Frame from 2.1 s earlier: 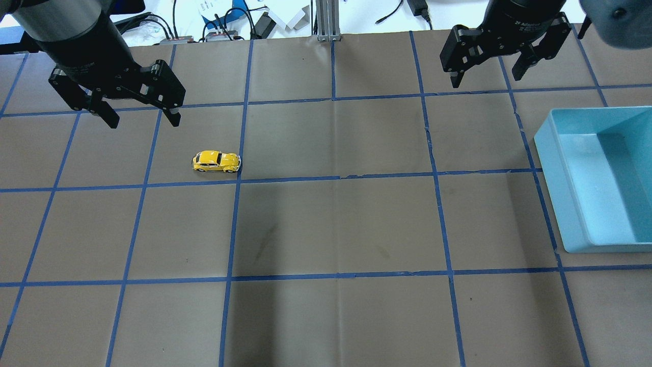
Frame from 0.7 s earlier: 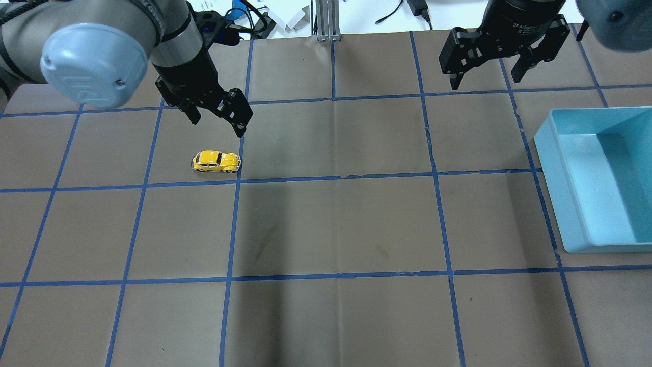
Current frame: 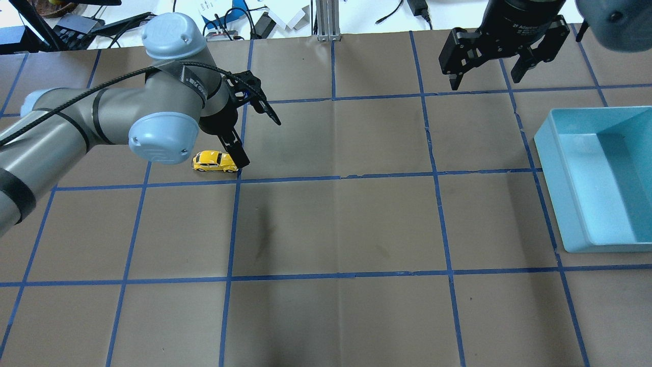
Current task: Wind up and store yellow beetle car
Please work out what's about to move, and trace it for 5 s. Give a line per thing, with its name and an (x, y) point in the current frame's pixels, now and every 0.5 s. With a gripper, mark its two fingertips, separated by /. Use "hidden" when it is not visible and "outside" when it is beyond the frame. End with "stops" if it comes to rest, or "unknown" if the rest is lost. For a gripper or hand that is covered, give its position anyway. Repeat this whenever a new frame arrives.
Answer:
yellow beetle toy car: (217, 161) (217, 161) (217, 161) (217, 161) (217, 160) (226, 157) (233, 154) (230, 156) (223, 158) (214, 159) (206, 159)
robot's left gripper: (231, 131)/(239, 164) (220, 130)/(213, 162) (215, 137)/(210, 166) (216, 144)/(212, 169) (218, 150)/(216, 165) (233, 144)/(232, 160) (234, 146)/(232, 161) (230, 149)/(227, 164) (225, 150)/(222, 165) (214, 151)/(212, 166) (206, 151)/(204, 166)

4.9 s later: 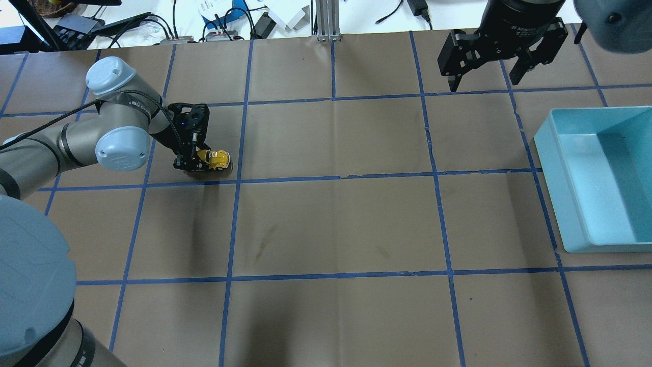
yellow beetle toy car: (207, 159) (202, 162) (197, 161) (195, 161) (193, 160) (182, 162) (178, 162) (174, 163) (171, 164) (191, 163) (230, 162)
robot's left gripper: (207, 151)/(205, 166) (203, 154)/(200, 169) (198, 153)/(195, 168) (195, 152)/(192, 167) (190, 152)/(187, 167) (183, 153)/(180, 169) (180, 154)/(177, 169) (175, 154)/(172, 169) (172, 155)/(170, 170) (170, 154)/(167, 173) (165, 144)/(162, 175)

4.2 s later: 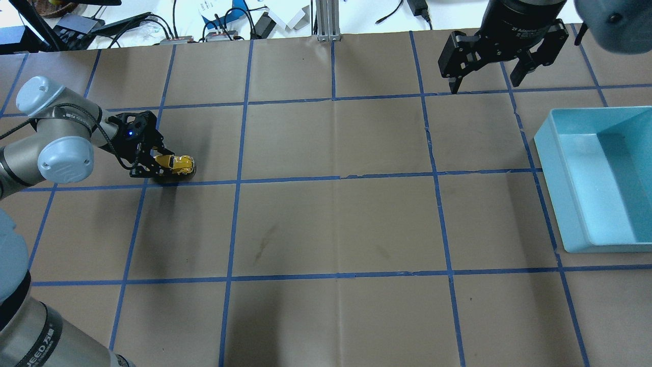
yellow beetle toy car: (170, 164) (209, 163) (249, 162) (288, 160) (360, 156) (416, 153) (474, 148) (510, 146) stops
robot's left gripper: (171, 155)/(169, 171) (168, 148)/(164, 176) (162, 140)/(161, 171) (163, 123)/(176, 153) (162, 111)/(189, 136) (138, 110)/(180, 122) (136, 127)/(187, 129) (139, 123)/(190, 122) (129, 118)/(181, 118) (122, 116)/(175, 116) (121, 115)/(174, 115)
robot's right gripper: (454, 88)/(511, 82) (454, 88)/(511, 82) (454, 89)/(511, 83) (454, 89)/(511, 83) (454, 89)/(511, 83) (454, 89)/(510, 83) (453, 89)/(510, 83) (453, 90)/(510, 84) (459, 98)/(516, 91) (465, 112)/(520, 103) (463, 140)/(512, 129)

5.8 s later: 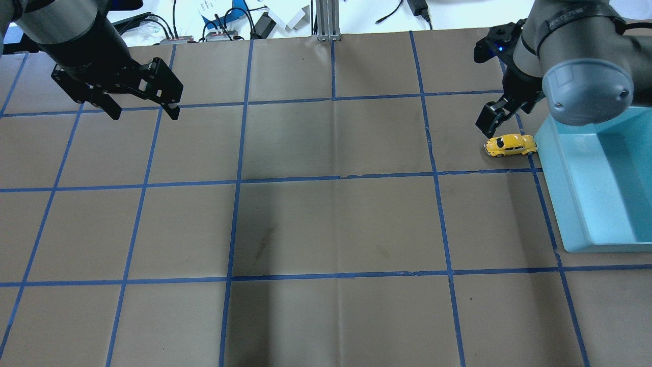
yellow beetle toy car: (510, 146) (510, 146) (510, 146) (510, 146) (510, 146) (510, 145) (510, 144) (514, 126) (534, 101) (581, 123) (611, 152)
robot's right gripper: (488, 133)/(524, 111) (507, 137)/(533, 112) (508, 141)/(513, 110) (518, 149)/(512, 118) (521, 155)/(514, 125) (516, 158)/(509, 130) (512, 151)/(509, 136) (510, 127)/(508, 110) (526, 109)/(529, 92) (580, 123)/(595, 111) (608, 155)/(629, 153)

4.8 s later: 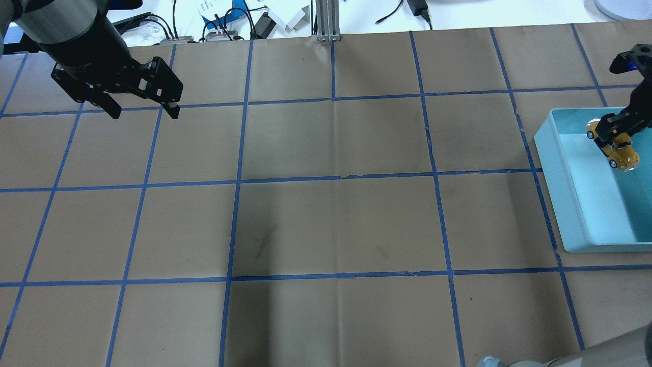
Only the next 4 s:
yellow beetle toy car: (612, 144) (608, 164) (603, 185) (602, 196) (599, 197) stops
robot's right gripper: (601, 141)/(622, 136) (604, 174)/(626, 176) (592, 189)/(613, 190) (592, 191)/(614, 191) (594, 191)/(624, 192) (607, 148)/(641, 146) (572, 85)/(624, 76) (482, 73)/(537, 66) (438, 84)/(493, 87)

